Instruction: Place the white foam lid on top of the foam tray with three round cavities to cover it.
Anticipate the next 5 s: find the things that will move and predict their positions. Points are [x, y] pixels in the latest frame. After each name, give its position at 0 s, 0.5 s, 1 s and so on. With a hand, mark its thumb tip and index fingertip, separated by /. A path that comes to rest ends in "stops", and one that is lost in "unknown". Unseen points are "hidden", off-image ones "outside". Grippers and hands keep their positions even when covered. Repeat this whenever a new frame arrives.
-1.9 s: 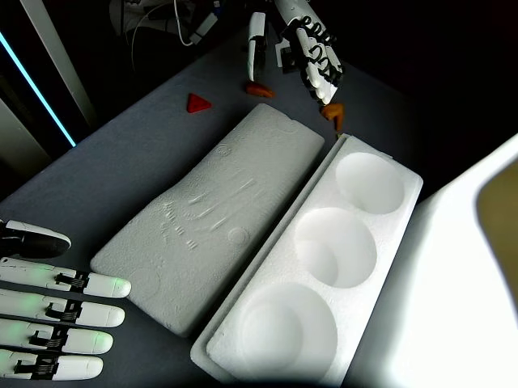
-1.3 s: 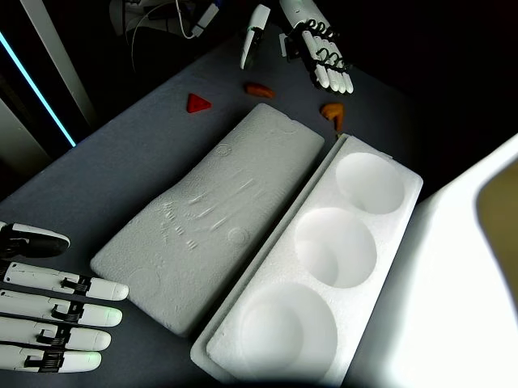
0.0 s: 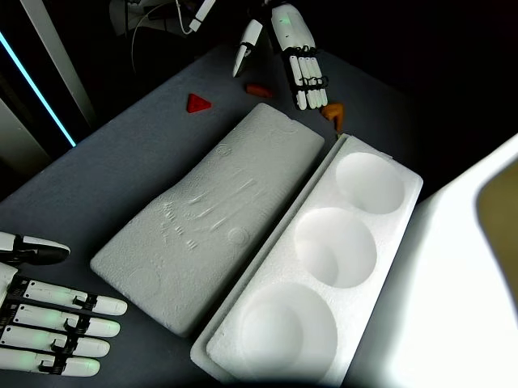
white foam lid: [211, 217] [211, 217] [211, 217] [211, 217] [212, 219] [211, 220] [207, 216] [196, 210] [211, 215] [267, 223] [321, 233]
left robot hand: [70, 251]/[126, 307] [77, 257]/[130, 316] [84, 262]/[134, 324] [91, 268]/[138, 332] [100, 257]/[148, 329] [102, 252]/[152, 326] [89, 245]/[142, 322] [56, 229]/[109, 315] [58, 227]/[100, 345] [110, 251]/[160, 372] [169, 278]/[224, 386]
right robot hand: [235, 76]/[303, 109] [236, 81]/[303, 113] [237, 86]/[304, 117] [238, 91]/[304, 120] [241, 97]/[304, 123] [243, 99]/[303, 123] [240, 88]/[305, 110] [237, 65]/[310, 85] [258, 54]/[347, 55] [290, 60]/[396, 50] [321, 75]/[437, 61]

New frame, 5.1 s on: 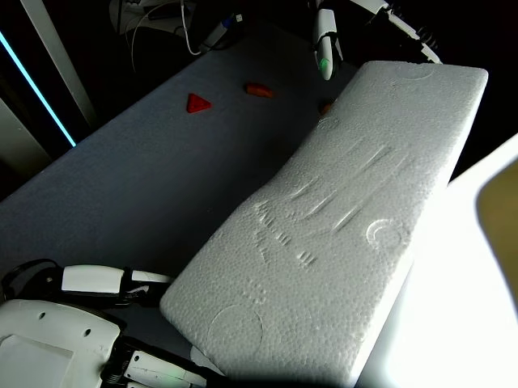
white foam lid: [329, 235] [334, 245] [328, 251] [323, 253] [329, 256] [329, 256] [324, 254] [324, 254] [330, 257] stops
left robot hand: [180, 283]/[233, 386] [191, 301]/[228, 386] [191, 306]/[220, 386] [196, 315]/[227, 386] [208, 321]/[236, 386] [208, 319]/[235, 386] [187, 310]/[217, 386] [164, 322]/[191, 386] [138, 335]/[160, 386] [116, 322]/[154, 386] [99, 266]/[157, 312]
right robot hand: [327, 79]/[442, 65] [334, 98]/[445, 91] [330, 103]/[434, 104] [329, 112]/[427, 116] [329, 116]/[427, 121] [324, 116]/[420, 122] [312, 117]/[393, 111] [308, 118]/[388, 108] [305, 110]/[383, 104] [300, 99]/[378, 103] [270, 80]/[341, 95]

